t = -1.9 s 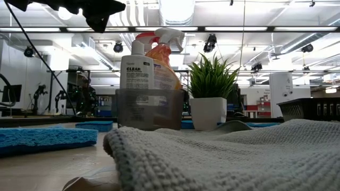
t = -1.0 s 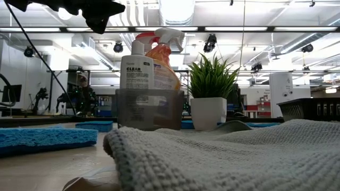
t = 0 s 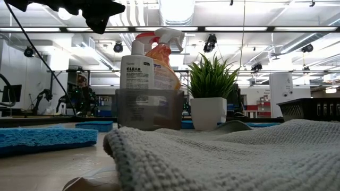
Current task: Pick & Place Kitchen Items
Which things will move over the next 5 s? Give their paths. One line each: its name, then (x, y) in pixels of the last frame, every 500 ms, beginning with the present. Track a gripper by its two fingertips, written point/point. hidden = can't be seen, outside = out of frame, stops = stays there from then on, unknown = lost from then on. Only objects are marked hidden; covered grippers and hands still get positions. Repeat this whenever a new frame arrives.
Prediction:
robot's left gripper: (124, 9)/outside (124, 9)/outside (124, 9)/outside (124, 10)/outside (124, 12)/(117, 3) (124, 15)/(119, 5) (124, 14)/(118, 4) (124, 17)/(116, 4) (152, 12)/outside (181, 57)/(172, 27) (194, 116)/(195, 106)

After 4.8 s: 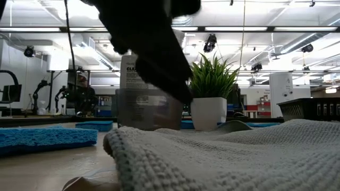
grey cloth: (228, 155) (224, 153) (219, 152) (186, 145) (194, 95) (217, 52) (196, 53) (199, 54) (226, 42) (237, 25) (235, 24)
robot's left gripper: (191, 100)/(188, 84) (190, 137)/(190, 136) (184, 144)/(184, 147) (171, 116)/(171, 116) (187, 15)/(187, 14) outside outside outside outside outside outside

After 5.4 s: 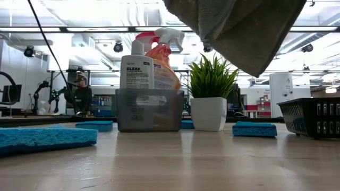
grey cloth: (240, 25) (244, 24) (264, 19) (330, 10) hidden hidden hidden hidden hidden hidden hidden

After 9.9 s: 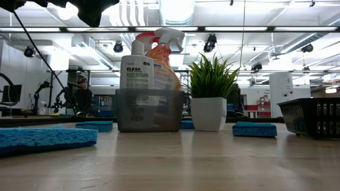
blue sponge: (42, 140) (42, 140) (42, 140) (42, 140) (42, 140) (42, 140) (42, 140) (41, 139) (39, 135) stops
robot's left gripper: outside outside outside outside (102, 11)/outside (54, 63)/(9, 23) outside outside outside outside outside

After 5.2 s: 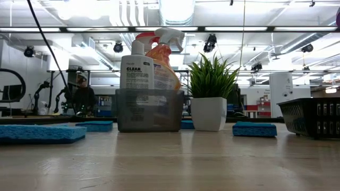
blue sponge: (38, 134) (39, 134) (38, 130) (33, 121) (28, 112) (59, 124) (91, 137) stops
magenta cloth: hidden hidden hidden hidden (14, 22) (43, 24) (77, 23) (65, 21) (33, 18) (43, 5) (44, 4)

